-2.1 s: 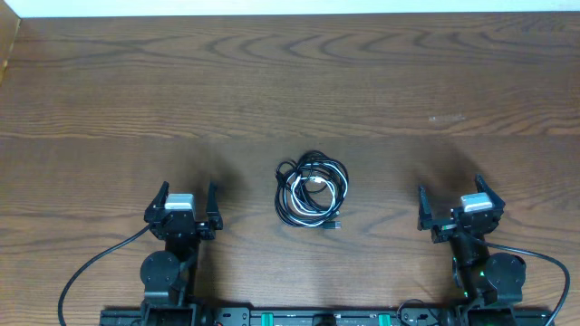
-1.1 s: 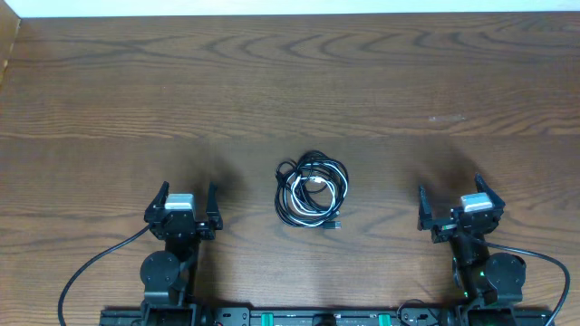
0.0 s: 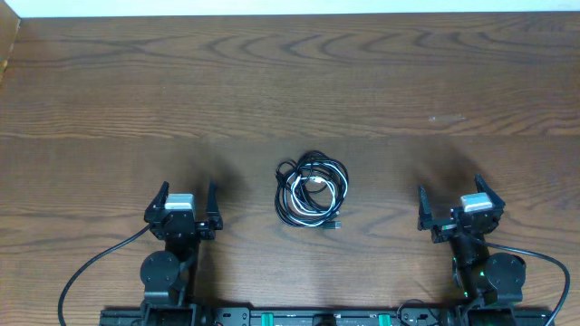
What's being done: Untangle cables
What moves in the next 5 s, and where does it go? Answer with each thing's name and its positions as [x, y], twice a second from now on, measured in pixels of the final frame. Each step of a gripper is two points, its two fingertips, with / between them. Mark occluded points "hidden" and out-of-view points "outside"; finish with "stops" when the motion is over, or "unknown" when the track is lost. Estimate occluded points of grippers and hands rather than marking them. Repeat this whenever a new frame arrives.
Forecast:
robot's left gripper: [170, 184]/[211, 185] [170, 184]/[211, 185] [170, 184]/[211, 185] [171, 188]/[211, 187] [170, 183]/[210, 181] [172, 182]/[211, 181] [173, 187]/[212, 185] [169, 185]/[210, 183] [172, 178]/[212, 176] [172, 162]/[212, 161] [204, 148]/[240, 157]

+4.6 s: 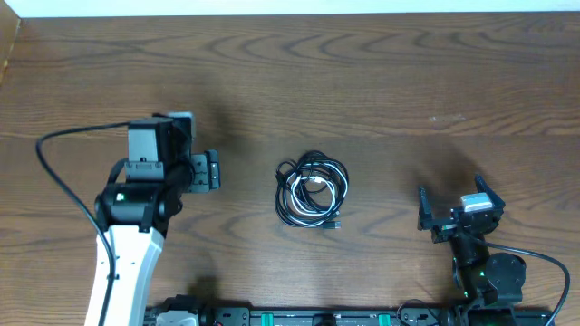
robot's left gripper: [176, 159]/[216, 160] [207, 149]/[242, 158] [209, 148]/[244, 158] [223, 149]/[256, 163] [233, 158]/[263, 171] stops

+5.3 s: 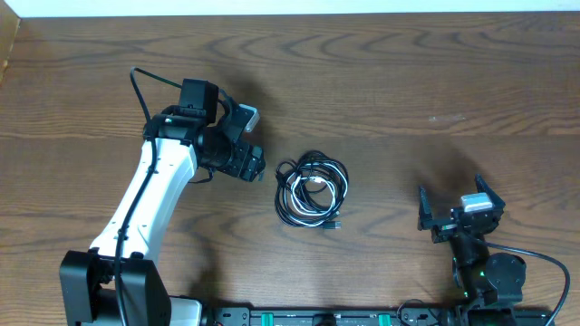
black cable: [310, 188] [310, 188] [310, 188] [310, 188] [310, 188] [310, 188] [311, 189] [310, 180] [297, 148] [249, 159] [243, 155]
white cable: [317, 194] [317, 194] [317, 194] [317, 194] [317, 194] [317, 194] [316, 194] [315, 184] [302, 147] [251, 149] [239, 145]
robot's left gripper: [234, 154]/[264, 167] [234, 154]/[264, 167] [243, 157]/[271, 171] [269, 143]/[295, 164] [274, 150]/[296, 167] [283, 159]/[301, 179] [289, 170]/[294, 176] [291, 174]/[292, 175] [291, 114]/[292, 116] [283, 114]/[284, 115] [225, 119]/[258, 134]

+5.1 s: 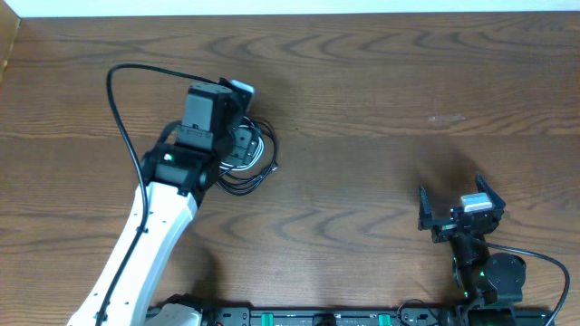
black cable: [242, 155] [242, 155] [242, 155] [242, 155] [242, 155] [244, 155] [249, 157] [238, 125] [258, 135] [286, 151] [310, 169]
white cable: [237, 144] [237, 144] [237, 144] [237, 144] [237, 144] [240, 145] [249, 149] [247, 122] [266, 131] [294, 148] [319, 167]
robot's left gripper: [213, 118]/[250, 133] [201, 132]/[235, 141] [183, 140]/[217, 145] [195, 138]/[226, 148] [198, 142]/[226, 154] [206, 152]/[225, 160] [220, 155]/[221, 155] [228, 117]/[230, 118] [240, 118]/[241, 119] [273, 132]/[274, 134] [311, 156]/[311, 157]
robot's right gripper: [421, 187]/[472, 177] [421, 186]/[472, 177] [420, 186]/[471, 177] [420, 186]/[471, 177] [420, 186]/[471, 177] [420, 186]/[471, 177] [420, 186]/[471, 177] [420, 186]/[471, 177] [411, 187]/[454, 172] [412, 183]/[440, 171] [386, 146]/[400, 149]

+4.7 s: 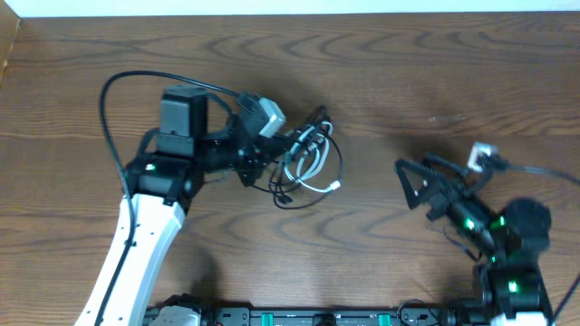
black cable: [302, 160] [317, 176] [332, 183] [348, 188] [332, 185] [308, 180] [299, 178] stops
white cable: [310, 158] [327, 175] [341, 185] [356, 193] [343, 186] [323, 176] [315, 172] stops
robot's left gripper: [292, 143]/[293, 144] [314, 158]/[315, 160] [333, 166]/[334, 167] [352, 177]/[352, 179] [363, 179]/[363, 181] [357, 179]/[357, 180] [294, 135]/[325, 164] [292, 124]/[325, 144] [275, 120]/[309, 133] [286, 128]/[318, 141] [293, 140]/[314, 149]
robot's right gripper: [397, 161]/[421, 158] [387, 139]/[394, 150] [387, 138]/[386, 155] [381, 142]/[380, 156] [370, 154]/[370, 164] [367, 162]/[369, 171] [366, 158]/[380, 171] stops

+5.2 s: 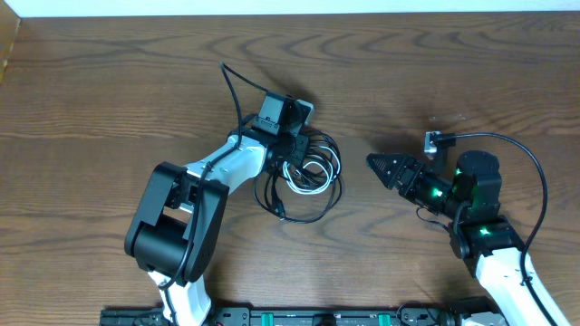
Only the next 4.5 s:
black cable: [298, 177] [306, 147] [311, 154] [315, 186] [323, 196] [335, 192] [338, 185] [341, 175] [354, 158] [354, 162]
white cable: [311, 171] [314, 148] [314, 159] [314, 193] [321, 203] [331, 198] [341, 192] [348, 184] [360, 171] [361, 174]
robot's left gripper: [302, 144]/[305, 145] [305, 121]/[307, 122] [315, 134]/[316, 135] [330, 168]/[331, 169] [331, 182]/[332, 184] [343, 172]/[343, 174] [326, 165]/[330, 181] [312, 162]/[319, 180] [312, 162]/[319, 180] [313, 136]/[325, 160]
robot's right gripper: [368, 158]/[383, 168] [368, 158]/[383, 168] [361, 161]/[376, 156] [358, 168]/[372, 154] [362, 162]/[377, 149] [356, 175]/[367, 160] [362, 166]/[362, 166] [365, 151]/[365, 151] [371, 137]/[371, 137] [367, 143]/[367, 143]

